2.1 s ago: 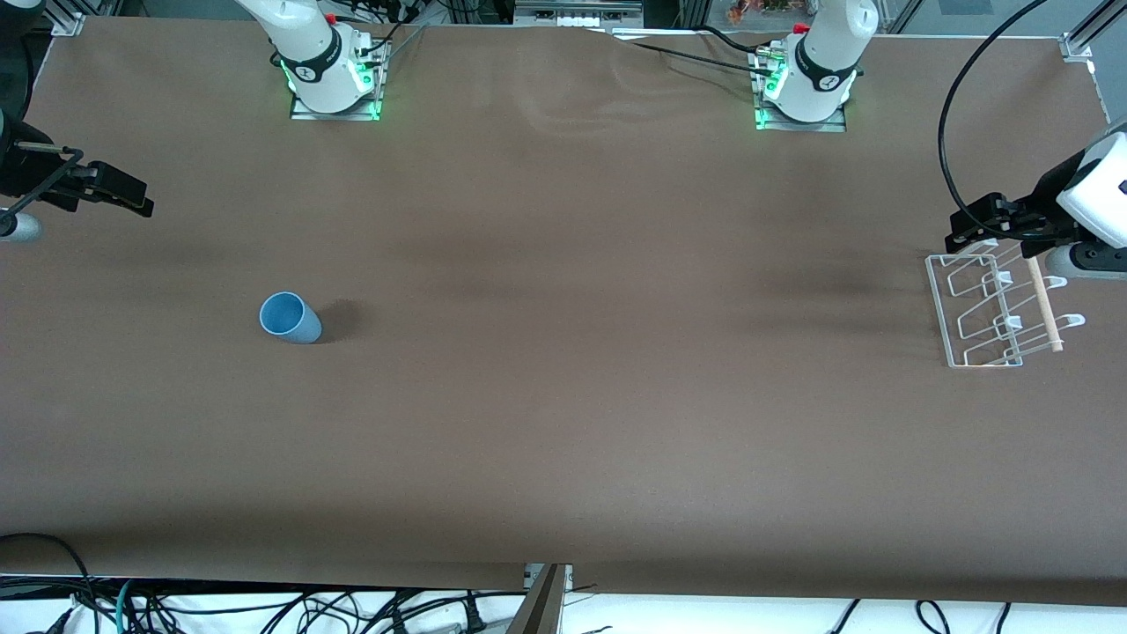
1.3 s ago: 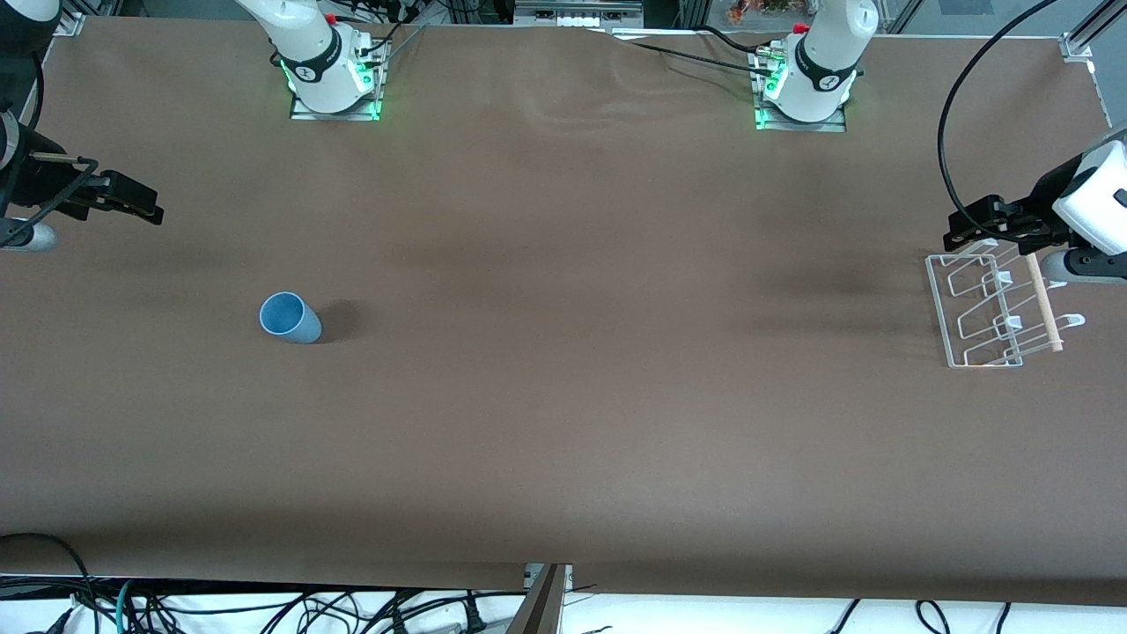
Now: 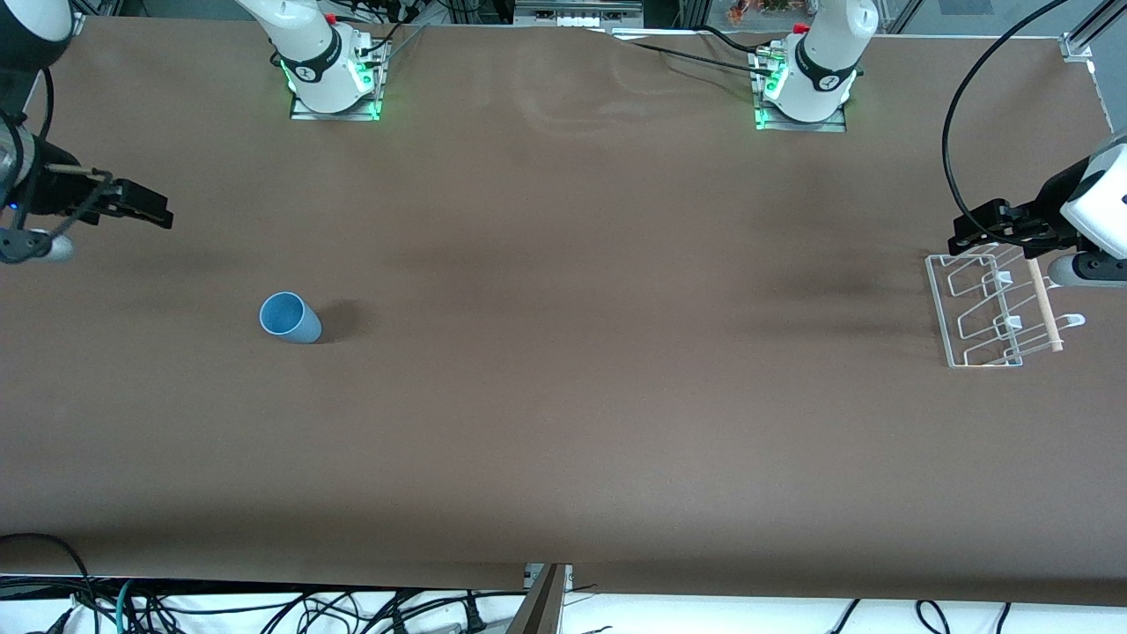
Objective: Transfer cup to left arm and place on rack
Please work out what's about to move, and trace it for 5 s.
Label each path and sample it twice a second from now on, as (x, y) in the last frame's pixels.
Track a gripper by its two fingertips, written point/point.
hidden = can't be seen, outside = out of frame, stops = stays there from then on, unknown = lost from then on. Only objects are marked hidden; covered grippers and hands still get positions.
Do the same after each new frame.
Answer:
blue cup: (291, 317) (291, 317) (291, 317) (291, 317) (323, 307) (366, 293) (410, 279) (504, 258) (601, 236) (639, 232) (639, 232)
robot's left gripper: (952, 249)/(1022, 251) (951, 253)/(1020, 256) (947, 255)/(1016, 258) (938, 257)/(1006, 264) (901, 251)/(959, 277) (832, 237)/(881, 278) (760, 237)/(795, 297) (717, 239)/(729, 305) (675, 213)/(679, 278) (641, 203)/(648, 265) (644, 206)/(658, 266)
robot's right gripper: (101, 219)/(168, 222) (140, 258)/(201, 261) (199, 303)/(252, 306) (241, 312)/(278, 314) (263, 320)/(266, 320) (266, 311)/(268, 311) (380, 281)/(382, 281) (497, 239)/(499, 238) (573, 240)/(575, 239) (616, 236)/(618, 235) (616, 238)/(617, 237)

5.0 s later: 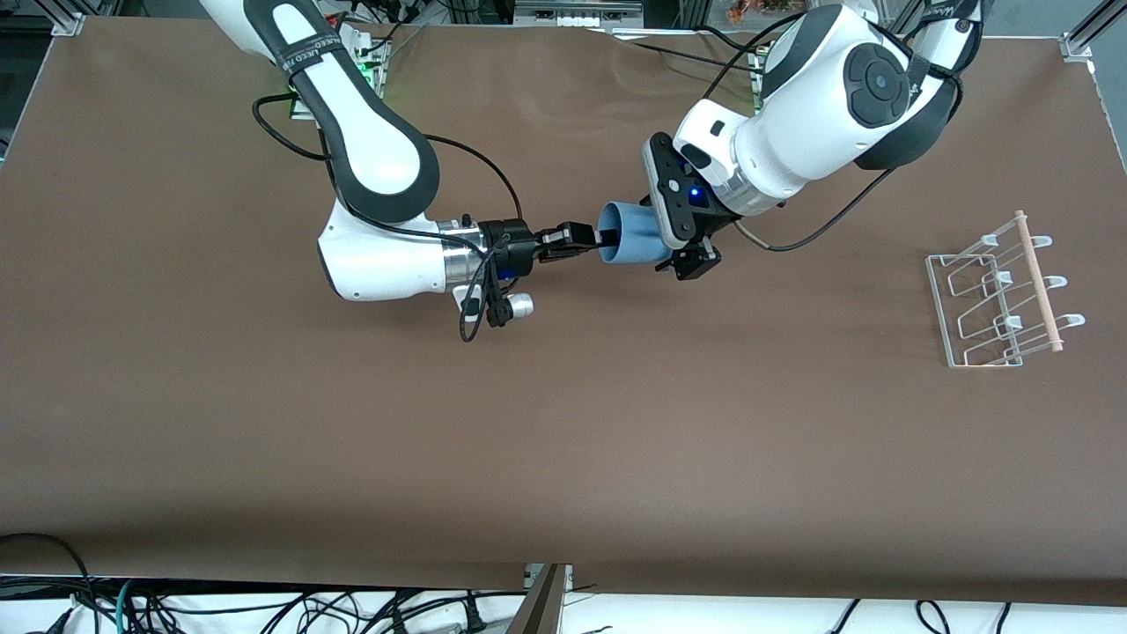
blue cup: (639, 232) (637, 234) (644, 239) (713, 254) (822, 269) hidden (1072, 232) (1061, 221) (1035, 210) (1029, 211) (1025, 218)
robot's left gripper: (644, 207)/(659, 267) (644, 219)/(657, 265) (648, 221)/(662, 267) (713, 232)/(731, 278) (860, 240)/(883, 282) (998, 225)/(1028, 265) (1060, 211)/(1084, 252) (1059, 201)/(1071, 242) (1039, 193)/(1047, 232) (1033, 196)/(1041, 235) (1030, 204)/(1038, 242)
robot's right gripper: (616, 238)/(617, 237) (614, 240)/(615, 239) (612, 241)/(620, 236) (589, 252)/(613, 233) (456, 276)/(490, 253) (293, 311)/(348, 289) (139, 261)/(210, 249) (67, 185)/(133, 180) (55, 190)/(122, 187) (34, 165)/(103, 172) (42, 180)/(110, 187)

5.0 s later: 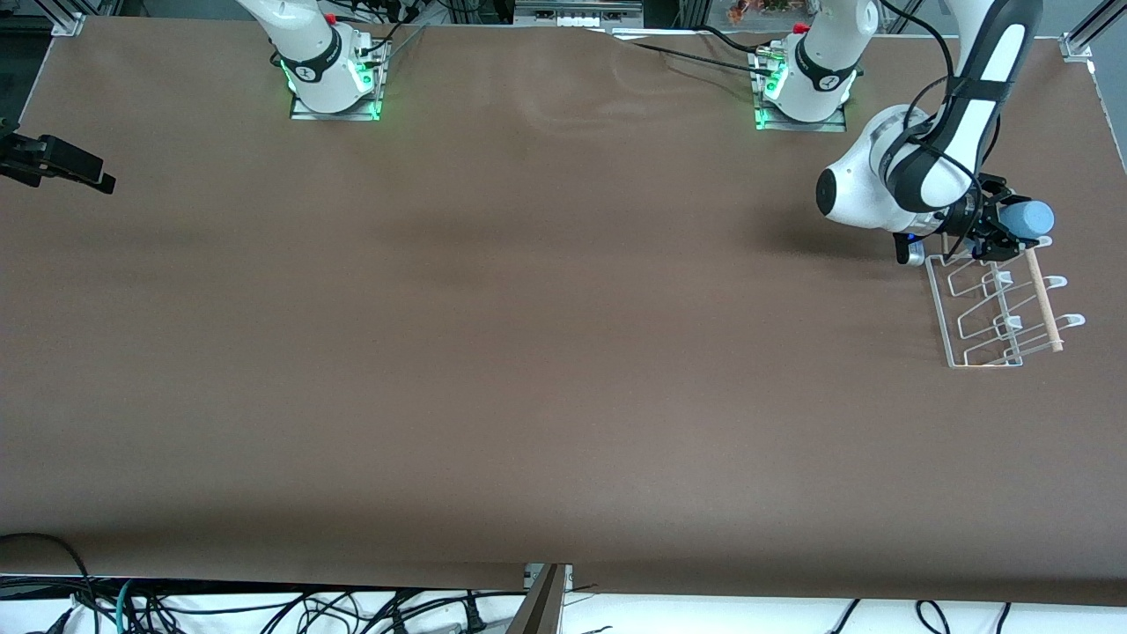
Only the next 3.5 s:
blue cup: (1025, 218) (1016, 226) (1001, 237) (970, 252) hidden (967, 254) stops
robot's left gripper: (1030, 205)/(1038, 242) (1033, 215)/(1041, 252) (1013, 220)/(1022, 259) (1005, 218)/(1034, 259) (975, 231)/(1037, 258) (967, 237)/(1041, 252) (972, 240)/(1041, 233) (961, 238)/(1028, 233)

